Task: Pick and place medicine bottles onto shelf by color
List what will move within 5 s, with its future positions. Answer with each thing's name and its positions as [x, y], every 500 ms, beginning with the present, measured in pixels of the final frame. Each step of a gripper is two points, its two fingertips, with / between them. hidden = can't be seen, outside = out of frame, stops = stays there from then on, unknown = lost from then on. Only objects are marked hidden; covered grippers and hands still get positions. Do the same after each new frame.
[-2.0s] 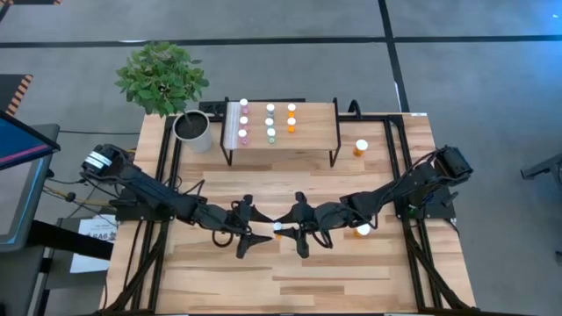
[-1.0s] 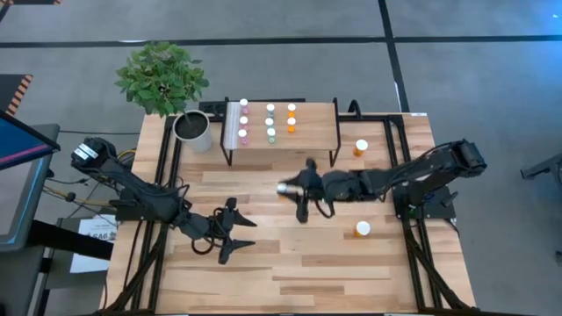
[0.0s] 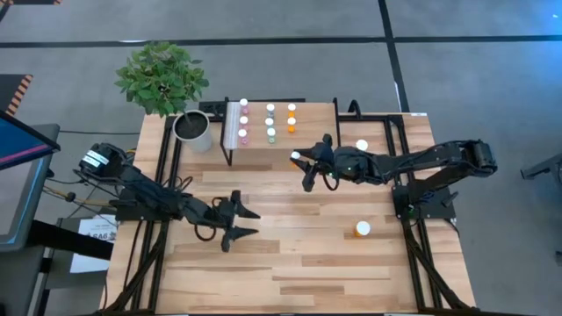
small orange medicine bottle: [295, 160] [293, 150] [291, 141] [293, 138] [292, 137] [287, 132] [286, 131] [290, 134] [293, 136] stops
robot's right gripper: [290, 157]/[294, 150] [290, 141]/[295, 135] [286, 139]/[291, 133] [288, 136]/[293, 130] [287, 137]/[292, 131] [280, 137]/[285, 130] [277, 129]/[282, 122] [288, 132]/[292, 126] [289, 135]/[294, 129] stops

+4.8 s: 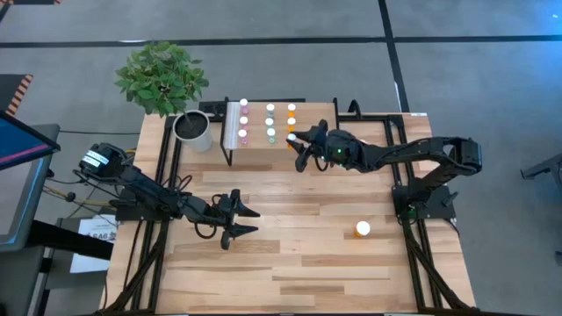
robot's right gripper: [287, 138]/[291, 132] [282, 142]/[286, 135] [284, 137]/[289, 131] [286, 137]/[290, 131] [285, 139]/[292, 130] [289, 138]/[297, 127] [312, 154]/[319, 142] [340, 172]/[348, 160] [341, 177]/[349, 165] [325, 182]/[332, 170] [319, 192]/[324, 178]

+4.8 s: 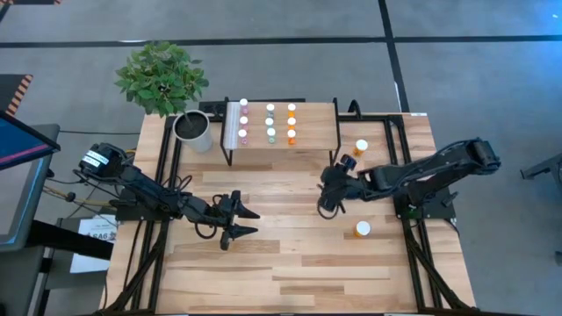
robot's right gripper: [318, 184]/[325, 172] [343, 181]/[351, 169] [358, 162]/[368, 153] [364, 149]/[377, 144] [355, 150]/[367, 146] [356, 148]/[368, 144] [353, 151]/[368, 145] [350, 146]/[367, 141] [348, 146]/[365, 142] [348, 146]/[361, 143] [348, 147]/[360, 143]

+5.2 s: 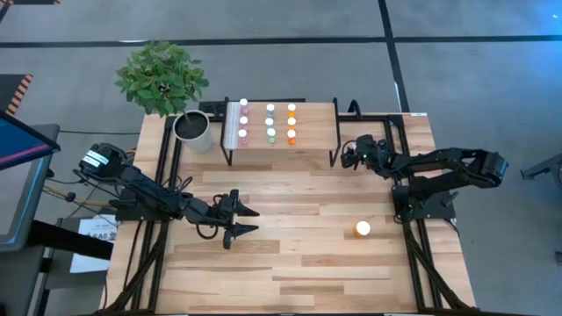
large orange medicine bottle: hidden hidden hidden [356, 145] [359, 135] [348, 126] [328, 115] [317, 111] [314, 112] stops
robot's right gripper: [346, 148]/[359, 144] [345, 149]/[357, 145] [345, 150]/[355, 146] [346, 145]/[356, 141] [352, 134]/[362, 130] [343, 123]/[353, 118] [319, 114]/[330, 107] [306, 110]/[316, 104] [301, 115]/[311, 109] [305, 113]/[316, 105] [306, 113]/[317, 105]

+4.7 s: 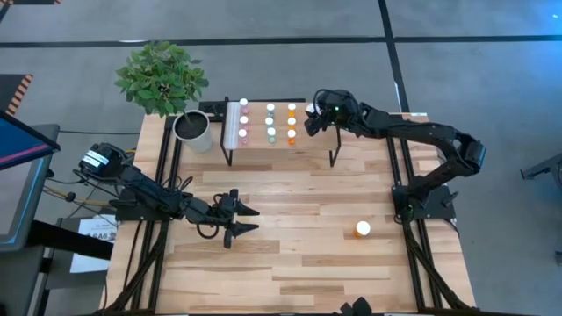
robot's right gripper: [306, 113]/[317, 105] [308, 115]/[319, 106] [327, 112]/[338, 103] [344, 179]/[350, 166] [344, 210]/[349, 194] [346, 217]/[351, 201] [352, 229]/[359, 213] [359, 237]/[365, 222] [368, 221]/[374, 207] [365, 217]/[372, 204] [364, 207]/[375, 198]

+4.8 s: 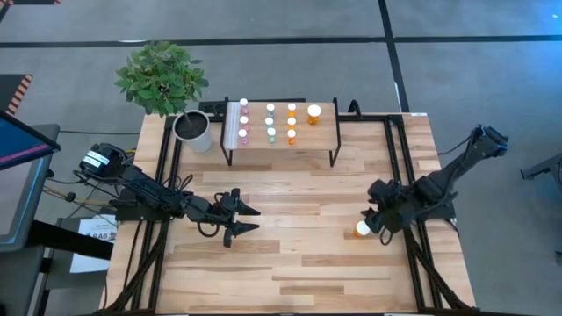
large orange medicine bottle: [362, 229] [362, 229] [362, 229] [362, 229] [362, 229] [362, 229] [362, 229] [362, 229] [362, 229] [359, 229] [350, 227]
robot's right gripper: [362, 214]/[370, 202] [370, 207]/[381, 197] [366, 203]/[378, 194] [366, 207]/[377, 197] [365, 209]/[377, 195] [365, 213]/[379, 197] [369, 226]/[381, 211] [369, 234]/[379, 217] [366, 243]/[375, 224] [363, 248]/[372, 229] [365, 254]/[374, 235]

